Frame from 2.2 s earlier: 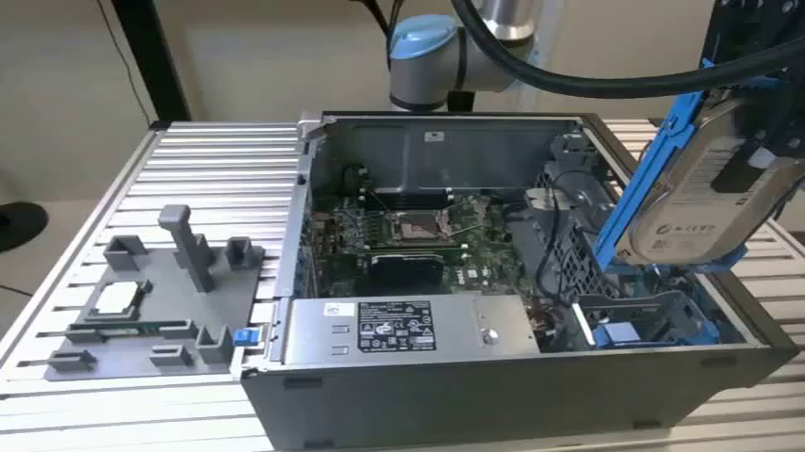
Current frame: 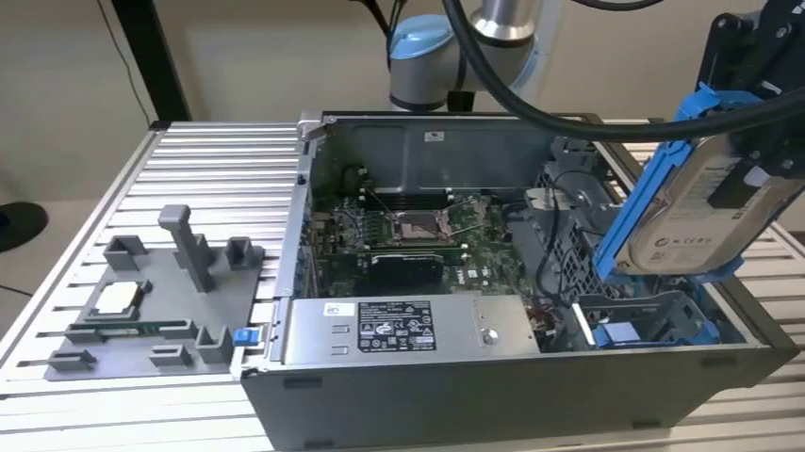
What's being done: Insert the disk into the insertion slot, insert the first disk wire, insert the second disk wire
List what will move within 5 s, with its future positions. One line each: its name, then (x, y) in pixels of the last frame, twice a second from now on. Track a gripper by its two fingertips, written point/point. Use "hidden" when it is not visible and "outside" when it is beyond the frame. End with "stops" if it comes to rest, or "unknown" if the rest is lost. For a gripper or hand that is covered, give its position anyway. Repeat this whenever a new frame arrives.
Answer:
hard disk in blue caddy: (698, 191) (698, 192) (697, 193) (695, 196) (691, 203) (688, 210) (685, 218) (683, 224) (682, 226) stops
gripper: (710, 192)/(710, 192) (710, 193)/(710, 193) (710, 193)/(710, 193) (704, 194)/(704, 194) (701, 201)/(701, 201) (700, 208)/(700, 208) (699, 214)/(699, 214) (698, 221)/(698, 221) stops

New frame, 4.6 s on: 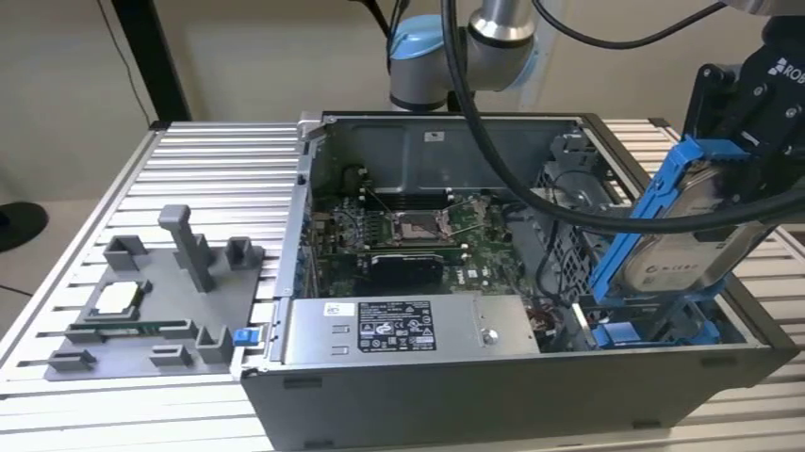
hard disk in blue caddy: (682, 227) (679, 232) (675, 242) (671, 249) (669, 253) (666, 257) (664, 261) (663, 264) (661, 268) (659, 271) (657, 275)
gripper: (696, 224)/(696, 224) (697, 228)/(697, 228) (693, 235)/(693, 235) (688, 241)/(688, 241) (685, 245)/(685, 245) (683, 249)/(683, 249) (682, 251)/(682, 251) (680, 252)/(680, 252) (679, 254)/(679, 254) (675, 258)/(675, 258) (670, 264)/(670, 264)

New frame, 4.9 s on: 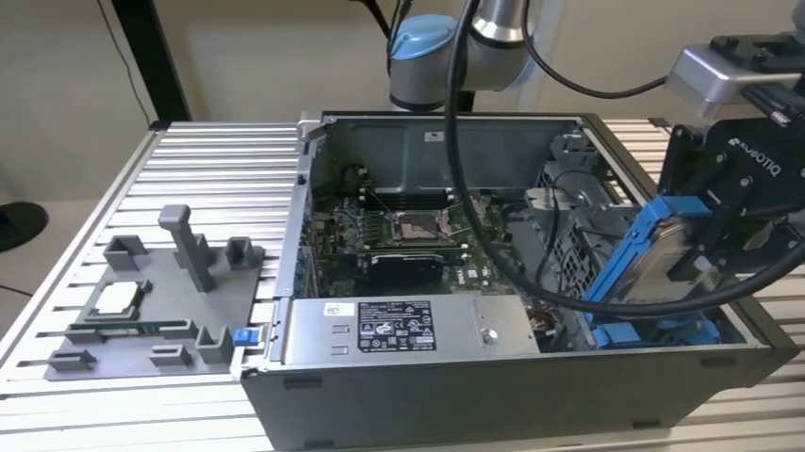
hard disk in blue caddy: (658, 274) (654, 281) (650, 286) (649, 287) (635, 316) (620, 344) stops
gripper: (671, 263)/(671, 263) (665, 269)/(665, 269) (660, 275)/(660, 275) (660, 276)/(660, 276) (645, 227)/(701, 306) (655, 211)/(715, 290) (647, 208)/(706, 286) (641, 206)/(698, 282) (633, 204)/(687, 279) (630, 206)/(682, 280) (629, 207)/(679, 281)

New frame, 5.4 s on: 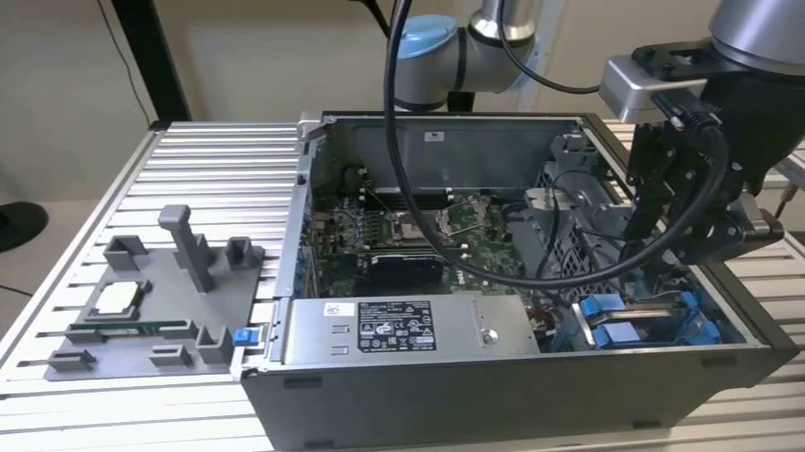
gripper: (627, 209)/(676, 283) (626, 211)/(674, 285) (625, 212)/(672, 285) (624, 210)/(670, 283) (622, 206)/(666, 280) (621, 206)/(663, 280) (621, 205)/(662, 279) (621, 205)/(662, 279) (634, 248)/(634, 248) stops

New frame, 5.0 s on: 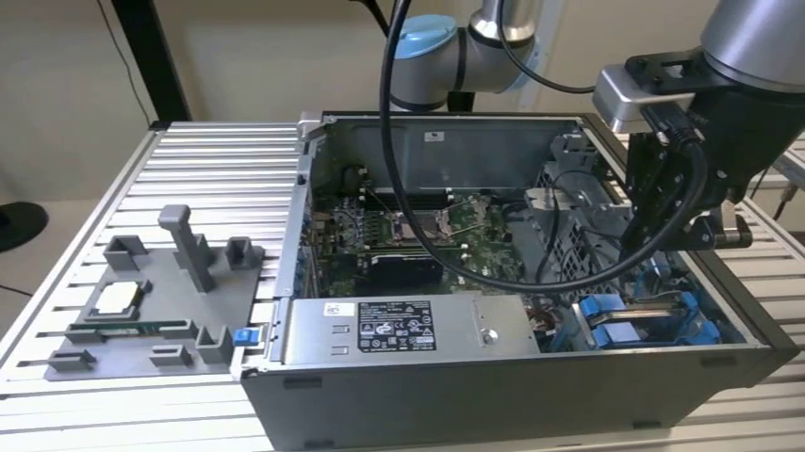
black disk wire with connector: (613, 239) (617, 239) (621, 240) (623, 242) (624, 243) (626, 245) (628, 247) stops
gripper: (634, 248)/(634, 248) (640, 248)/(640, 248) (654, 249)/(654, 249) (662, 252)/(662, 252) (664, 257)/(664, 257) (665, 264)/(665, 264) (667, 270)/(667, 270) (664, 275)/(664, 275) (663, 277)/(663, 277) stops

